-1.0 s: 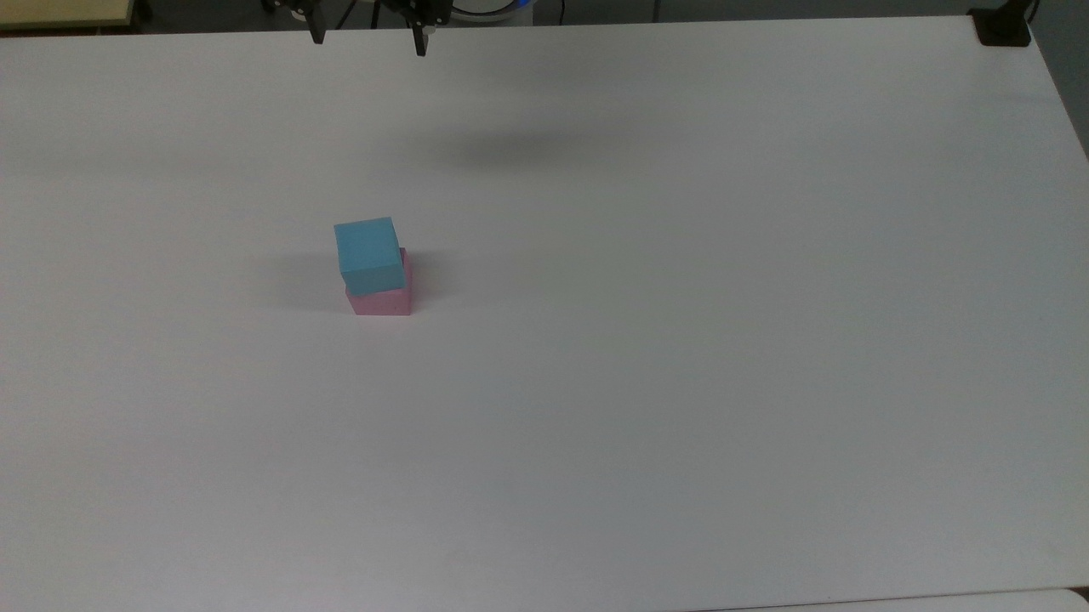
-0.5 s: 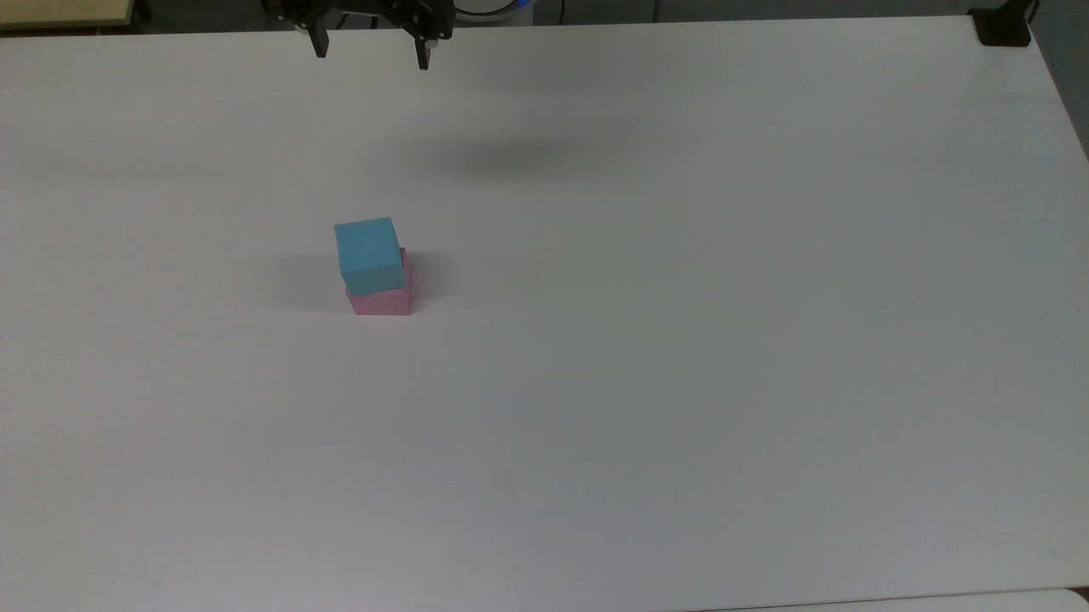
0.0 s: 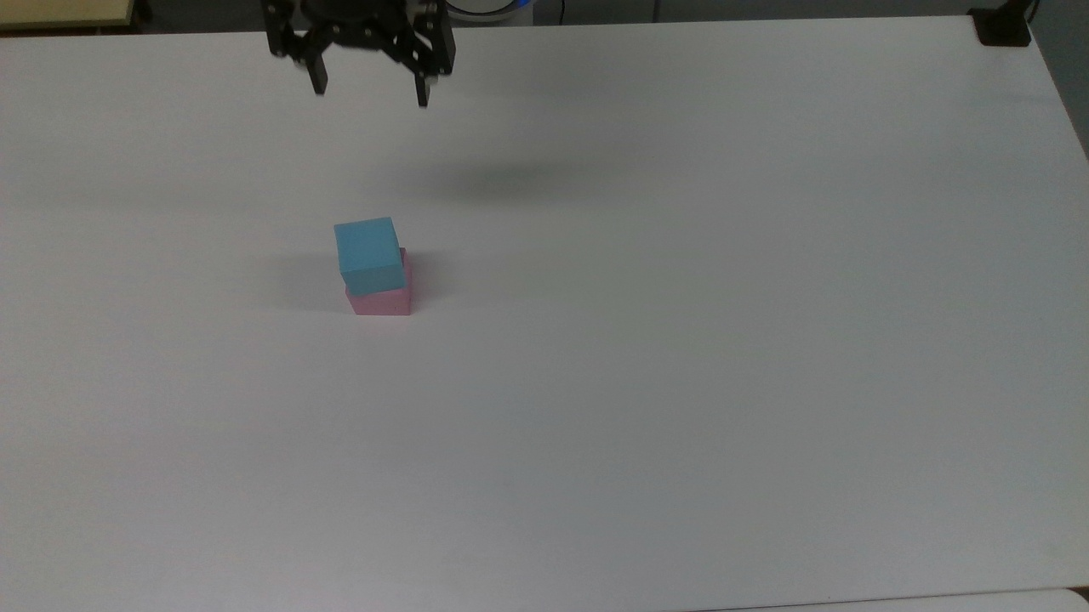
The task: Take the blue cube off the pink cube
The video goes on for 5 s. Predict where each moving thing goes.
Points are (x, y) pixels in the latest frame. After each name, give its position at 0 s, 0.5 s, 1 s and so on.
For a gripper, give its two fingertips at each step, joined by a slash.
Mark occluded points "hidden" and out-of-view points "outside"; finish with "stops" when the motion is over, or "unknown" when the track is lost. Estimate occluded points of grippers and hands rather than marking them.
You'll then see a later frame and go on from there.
blue cube: (369, 257) (369, 257) (369, 257) (369, 257) (369, 257) (345, 215) (195, 136) (150, 138) (164, 147) stops
black two-finger gripper: (320, 94)/(424, 105) (336, 245)/(433, 255) (353, 275)/(444, 277) (317, 270)/(407, 266) (331, 269)/(410, 260) (316, 225)/(380, 220) (165, 141)/(230, 139) (118, 145)/(181, 140) (127, 158)/(196, 149) (139, 110)/(224, 109) outside

